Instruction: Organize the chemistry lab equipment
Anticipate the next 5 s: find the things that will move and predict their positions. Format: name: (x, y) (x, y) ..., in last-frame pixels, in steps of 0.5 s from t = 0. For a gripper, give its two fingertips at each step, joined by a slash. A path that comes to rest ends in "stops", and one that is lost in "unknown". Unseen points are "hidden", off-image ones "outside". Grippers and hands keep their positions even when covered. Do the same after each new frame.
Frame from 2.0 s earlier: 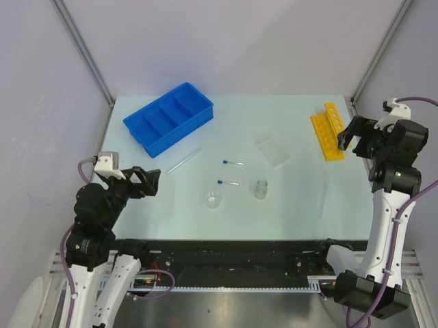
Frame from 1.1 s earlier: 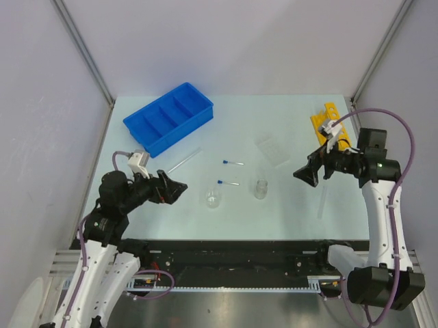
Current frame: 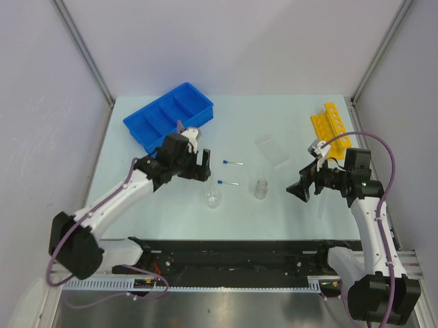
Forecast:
long clear glass test tube: hidden (184, 161) (184, 161) (185, 162) (185, 163) (183, 164) (182, 166) (190, 165) (204, 172) (211, 180) (213, 186)
robot's left gripper: (188, 168)/(209, 173) (187, 149)/(200, 152) (186, 156)/(194, 158) (187, 158)/(192, 159) (187, 158)/(190, 159) (185, 156)/(188, 157) (183, 160)/(186, 160) (192, 156)/(195, 157) (206, 165)/(207, 165) (215, 176)/(216, 176) (217, 182)/(218, 182)
robot's right gripper: (287, 188)/(299, 172) (289, 189)/(301, 173) (289, 189)/(302, 173) (290, 188)/(303, 172) (292, 187)/(305, 171) (293, 187)/(306, 171) (285, 192)/(295, 171) (272, 195)/(264, 167) (244, 204)/(224, 184) (221, 199)/(198, 189) (217, 203)/(197, 199)

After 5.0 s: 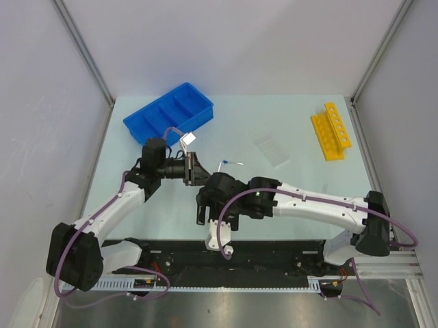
long clear glass test tube: (213, 186) (214, 187) (217, 188) hidden (269, 148) (284, 133) (306, 120) (323, 109) (328, 98) (327, 94) (326, 92)
robot's left gripper: (217, 182)/(218, 182) (217, 183)/(218, 183) (210, 176)/(216, 177) (161, 150)/(177, 152) (157, 162)/(176, 163) (158, 166)/(177, 168) (159, 167)/(177, 169) (160, 168)/(178, 170) stops
robot's right gripper: (217, 203)/(197, 199) (211, 205)/(206, 204) (209, 205)/(205, 203) (220, 184)/(217, 180) (249, 146)/(250, 141) (270, 129)/(272, 125) (296, 109)/(300, 106) (315, 96)/(319, 94) (320, 80)/(324, 78) (323, 84)/(327, 83) (326, 76)/(330, 75)

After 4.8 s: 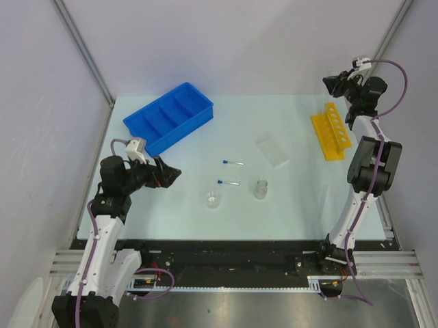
long clear glass test tube: (326, 92) (326, 92) (326, 90) (325, 91) (324, 96) (325, 103) stops
robot's right gripper: (325, 78)/(328, 78) (325, 79)/(328, 78) (324, 77)/(328, 76) (321, 79)/(325, 78) (321, 83)/(325, 82) (322, 92)/(326, 91) (321, 91)/(333, 88) (333, 90)/(351, 81) (316, 147)/(331, 134) (313, 178)/(329, 172) (318, 192)/(331, 191)

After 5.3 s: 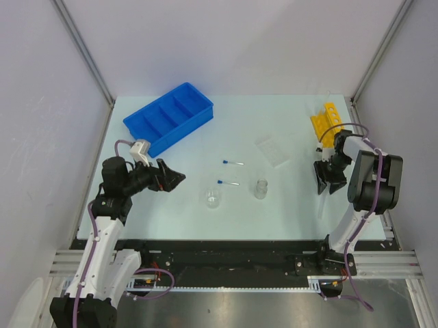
long clear glass test tube: (322, 201) (323, 202) (315, 197) (320, 159) (326, 128) (330, 107) stops
robot's right gripper: (319, 193)/(330, 192) (319, 193)/(324, 193) (311, 189)/(314, 189) (314, 153)/(316, 153) (333, 107)/(336, 107) (336, 91)/(339, 90) (330, 95)/(333, 94) (329, 95)/(332, 95) (330, 90)/(333, 90) (328, 97)/(331, 96) (327, 98)/(330, 98)

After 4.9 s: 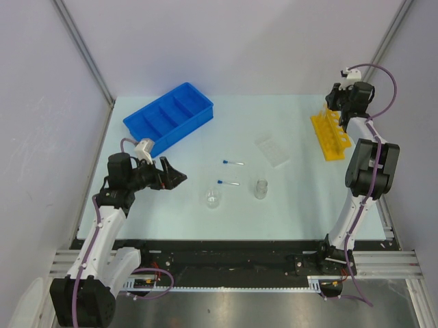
robot's left gripper: (170, 175)/(186, 176) (170, 175)/(186, 176) (170, 174)/(185, 176) (168, 172)/(184, 175) (165, 171)/(182, 174) (163, 171)/(181, 173) (173, 177)/(187, 172) (184, 168)/(200, 160) (205, 162)/(224, 160) (210, 155)/(224, 165) (219, 158)/(225, 168)
robot's right gripper: (327, 98)/(330, 98) (327, 100)/(330, 100) (324, 108)/(329, 108) (332, 104)/(343, 104) (323, 126)/(344, 120) (307, 154)/(324, 144) (306, 161)/(322, 150) (307, 162)/(324, 150) stops

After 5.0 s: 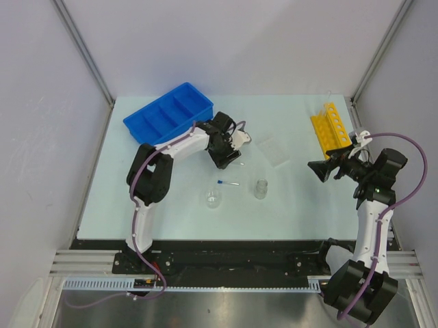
small blue-capped tube: (233, 163) (233, 163) (233, 163) (233, 163) (233, 163) (234, 163) (235, 160) (235, 151) (247, 142) (256, 137) (260, 135)
robot's left gripper: (219, 157)/(225, 168) (196, 145)/(213, 148) (158, 141)/(178, 137) (143, 163)/(165, 160) (145, 164)/(168, 162) (146, 164)/(168, 163) (157, 161)/(177, 163) (178, 159)/(194, 166) (212, 154)/(226, 164) (241, 143)/(255, 148) (255, 138)/(265, 140)
robot's right gripper: (309, 162)/(326, 151) (306, 164)/(323, 152) (261, 168)/(270, 147) (231, 160)/(236, 148) (228, 170)/(232, 160) (227, 166)/(230, 159) (229, 162)/(230, 160) (225, 146)/(226, 144) (240, 137)/(241, 136) (257, 127)/(257, 126) (258, 126)/(259, 126)

